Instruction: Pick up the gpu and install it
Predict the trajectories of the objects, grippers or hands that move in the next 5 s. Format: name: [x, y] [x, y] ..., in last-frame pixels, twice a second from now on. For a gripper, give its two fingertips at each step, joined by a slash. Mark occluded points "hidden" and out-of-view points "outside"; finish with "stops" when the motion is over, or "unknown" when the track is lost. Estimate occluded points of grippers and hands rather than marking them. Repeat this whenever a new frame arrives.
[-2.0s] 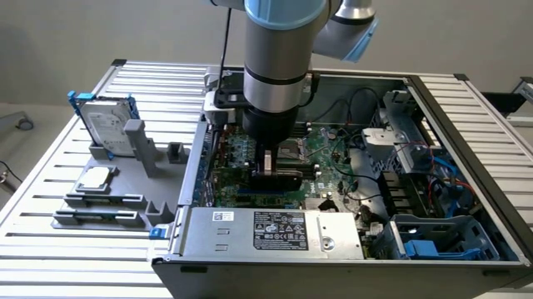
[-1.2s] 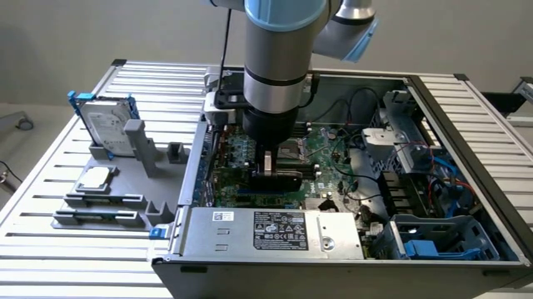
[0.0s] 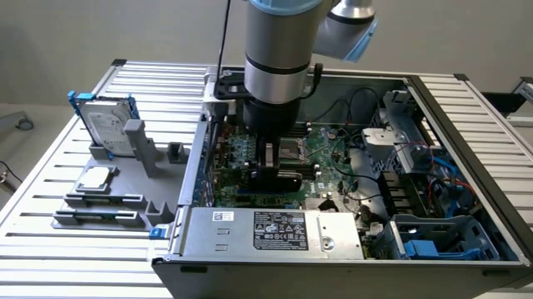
gripper: [262, 162]/[263, 182] [263, 155]/[264, 177] [264, 151]/[265, 173] [265, 150]/[267, 172] [265, 151]/[267, 171] [265, 156]/[266, 167] [265, 161]/[265, 162] stops

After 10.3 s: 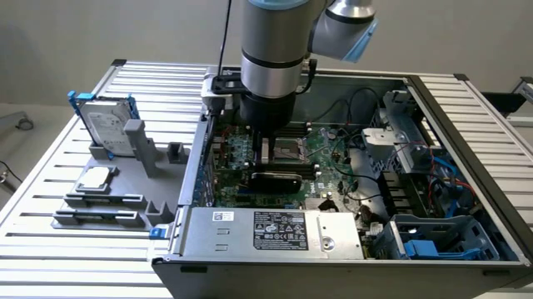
gripper: [259, 169]/[260, 169] [259, 167]/[259, 168] [257, 163]/[257, 163] [250, 162]/[250, 162] [241, 162]/[241, 162] [237, 163]/[237, 164] [235, 166]/[234, 166] [232, 168]/[232, 168] [230, 168]/[230, 168] [227, 167]/[227, 167] [224, 166]/[224, 166]

